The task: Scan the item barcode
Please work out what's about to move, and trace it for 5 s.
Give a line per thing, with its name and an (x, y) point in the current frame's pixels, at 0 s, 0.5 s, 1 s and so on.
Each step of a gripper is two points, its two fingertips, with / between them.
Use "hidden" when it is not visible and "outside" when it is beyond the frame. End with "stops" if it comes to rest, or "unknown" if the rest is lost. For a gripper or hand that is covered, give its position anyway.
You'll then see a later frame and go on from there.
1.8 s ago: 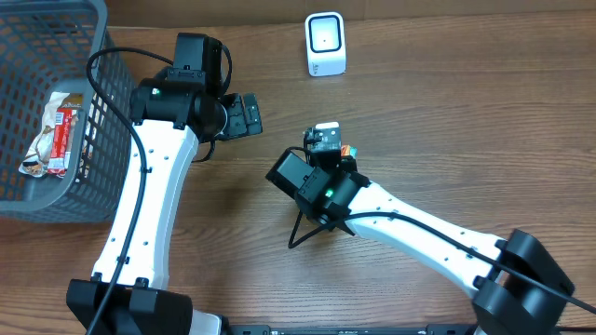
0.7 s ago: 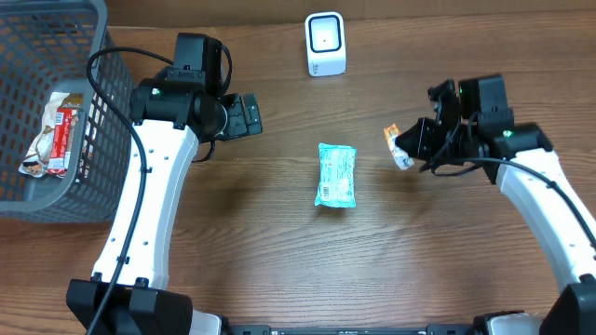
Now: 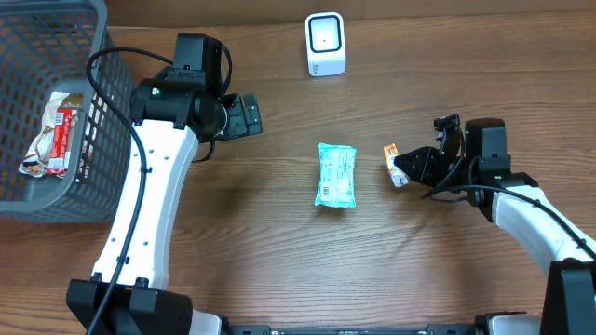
small orange packet: (396, 166) (395, 169) (395, 173) (392, 175) (385, 175) (379, 176) (377, 176) (377, 176) (377, 176) (382, 177) (384, 178)
robot's right gripper: (398, 162)/(398, 162) (397, 164)/(397, 164) (396, 168)/(396, 168) (399, 171)/(401, 172) (395, 170)/(405, 174) (392, 165)/(407, 172) (391, 169)/(394, 170) (372, 170)/(375, 171) (383, 173)/(384, 174) (411, 176)/(412, 176) (390, 169)/(394, 170)

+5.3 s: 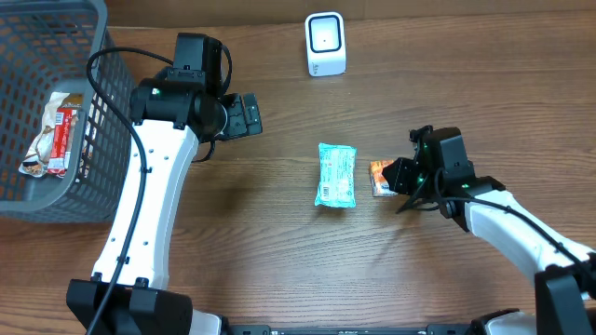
robot's right gripper: (385, 173)/(389, 174) (389, 180)/(390, 181) (408, 186)/(409, 187) (418, 173)/(424, 175) (371, 155)/(411, 153) (381, 158)/(402, 158) (372, 174)/(390, 172) (373, 180)/(388, 177) (377, 185)/(389, 182) stops

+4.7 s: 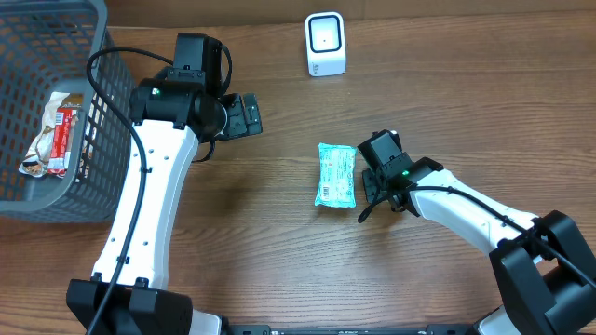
small orange packet: hidden hidden (413, 160) (399, 177) (394, 185) (393, 184) (381, 184) (377, 185) (379, 185) (383, 185) (388, 185)
robot's right gripper: (376, 183)/(388, 181) (383, 184)/(383, 184) (402, 160)/(402, 160) (402, 174)/(402, 174) (396, 183)/(397, 184) (396, 180)/(402, 185) (396, 179)/(403, 185) (394, 176)/(397, 179) (378, 185)/(379, 185) (389, 185)/(389, 185) (401, 188)/(401, 188)

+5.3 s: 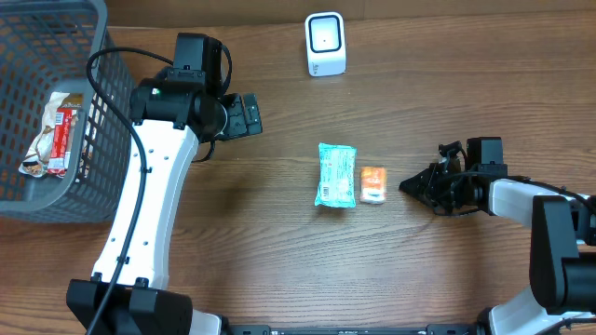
robot's right gripper: (403, 188)/(404, 189) (391, 176)/(391, 176) (375, 184)/(375, 184) (392, 187)/(392, 187) (397, 186)/(397, 186) (379, 175)/(379, 175) (379, 182)/(379, 182) (383, 184)/(383, 184) (389, 179)/(396, 184) (387, 163)/(408, 166) (367, 176)/(394, 171)

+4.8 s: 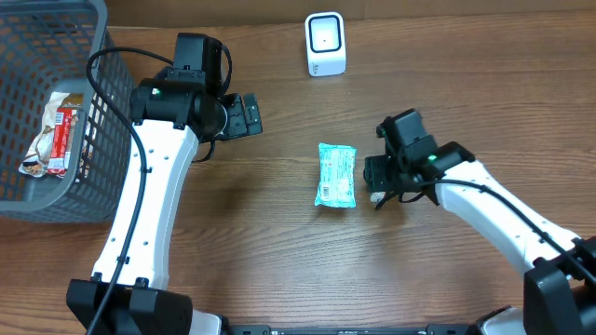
small orange packet: (377, 181) (377, 181) (379, 181) (381, 180) (383, 180) hidden hidden (388, 180) (394, 180) stops
robot's right gripper: (367, 176)/(395, 172) (369, 178)/(395, 174) (372, 185)/(390, 183) (373, 175)/(386, 174) (369, 168)/(389, 166) (370, 176)/(395, 173) (375, 188)/(396, 185) (373, 174)/(396, 171) (389, 177)/(404, 175) (391, 177)/(417, 174) (363, 136)/(391, 134)

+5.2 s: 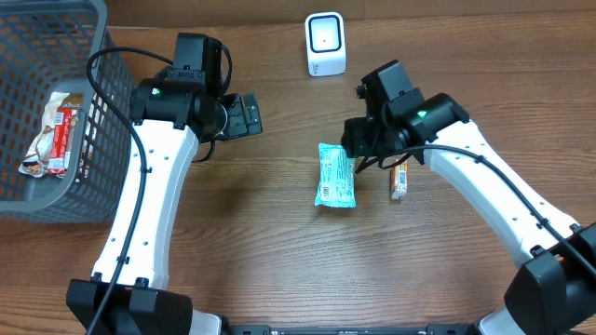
teal wipes pack: (336, 175) (336, 175) (336, 175) (339, 175) (353, 162) (408, 146) (442, 155) (449, 168) (447, 177) stops
robot's right gripper: (343, 145)/(368, 143) (340, 160)/(364, 158) (342, 173)/(359, 172) (348, 170)/(348, 170) (362, 157)/(362, 157) (420, 140)/(420, 140) (454, 152)/(455, 152) (457, 162)/(457, 162) (454, 170)/(456, 170) (443, 166)/(460, 165) (433, 165)/(453, 167)

